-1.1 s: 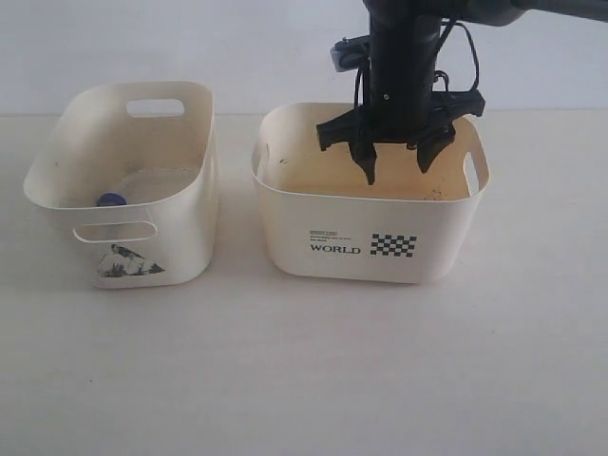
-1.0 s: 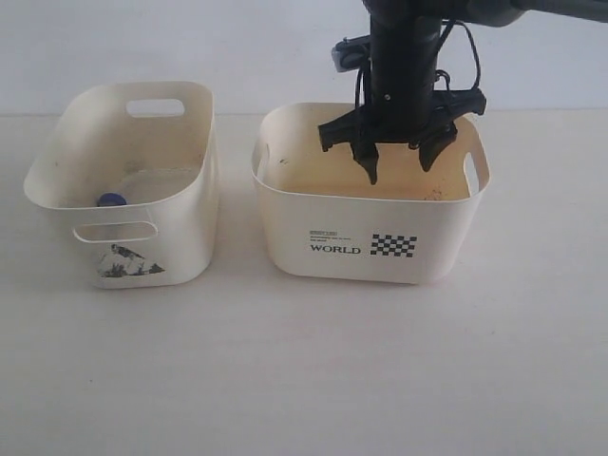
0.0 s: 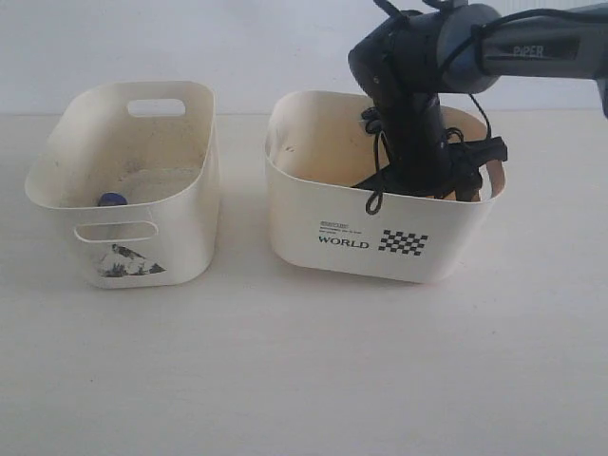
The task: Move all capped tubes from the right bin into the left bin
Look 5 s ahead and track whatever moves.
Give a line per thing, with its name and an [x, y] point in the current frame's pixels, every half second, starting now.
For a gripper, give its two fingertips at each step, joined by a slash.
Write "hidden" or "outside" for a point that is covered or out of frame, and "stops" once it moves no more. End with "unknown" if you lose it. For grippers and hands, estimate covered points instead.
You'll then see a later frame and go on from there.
clear tube with orange cap: hidden hidden hidden [406, 215] [278, 135] [156, 111] [167, 184] [154, 187] [142, 190] [136, 192] [136, 192]
cream bin with WORLD print: [383, 187] [385, 191] [394, 189] [375, 197] stops
robot's right gripper: [414, 226]/[463, 211] [414, 250]/[460, 234] [428, 247]/[454, 238] [394, 224]/[421, 219] [304, 130]/[334, 133] [99, 60]/[134, 61] [134, 78]/[136, 78] [273, 85]/[273, 84] outside outside outside

